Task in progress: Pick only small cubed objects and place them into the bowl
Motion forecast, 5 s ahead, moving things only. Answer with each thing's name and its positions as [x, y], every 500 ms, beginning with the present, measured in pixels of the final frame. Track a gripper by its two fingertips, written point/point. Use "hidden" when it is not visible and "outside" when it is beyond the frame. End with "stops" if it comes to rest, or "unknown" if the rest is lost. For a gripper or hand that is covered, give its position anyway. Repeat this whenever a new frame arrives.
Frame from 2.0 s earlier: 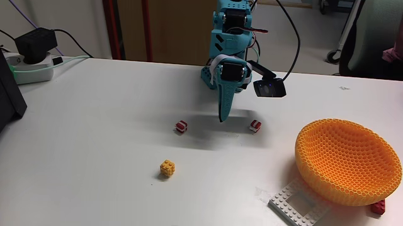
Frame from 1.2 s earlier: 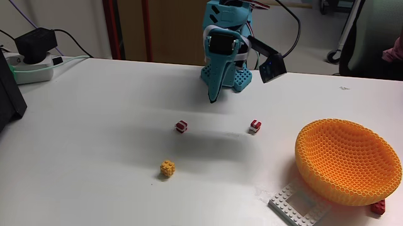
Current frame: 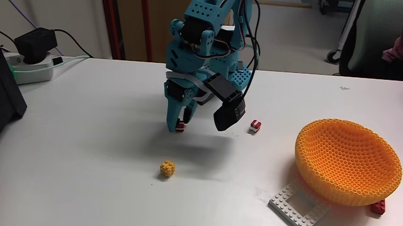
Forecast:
red and white cube: [180, 127] [179, 127] [214, 109] [306, 120] [340, 141] [335, 169] stops
yellow cube: [167, 168] [167, 168] [167, 168] [167, 168] [167, 168] [167, 168] [167, 168] [167, 168] [169, 161] [254, 133] [330, 127]
teal robot gripper: [171, 132]/[186, 123] [175, 131]/[183, 127] [214, 114]/[213, 111] [313, 122]/[302, 119] [294, 135]/[286, 131] [196, 151]/[201, 144] [173, 164]/[180, 156] [166, 171]/[173, 163] [164, 166]/[172, 159] [256, 135]/[253, 131] [338, 128]/[323, 124]

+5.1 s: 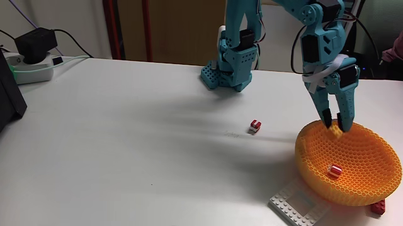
yellow cube: [336, 130] [343, 167] stops
red and white cube: [255, 126] [255, 126] [255, 126] [255, 126] [255, 126] [255, 126] [255, 126] [254, 124] [256, 124] [262, 125] [288, 134]
teal robot gripper: [345, 132]/[328, 127] [302, 121]/[287, 116] [270, 122]/[256, 116] [258, 128]/[239, 122] [259, 133]/[242, 125] [260, 137]/[245, 127] [260, 138]/[247, 130] [257, 134]/[246, 127] [259, 131]/[249, 126] [266, 132]/[257, 129] [292, 137]/[278, 134]

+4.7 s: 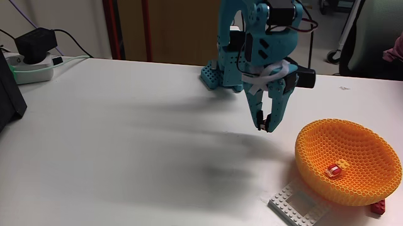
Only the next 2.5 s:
red and white cube: [264, 125] [304, 140] [344, 154] [343, 160] [342, 163] [342, 163]
teal robot gripper: [269, 132]/[259, 130] [308, 140]/[290, 137] [347, 148]/[321, 143] [271, 126]/[260, 123] [220, 114]/[220, 111] [218, 115]/[218, 112]

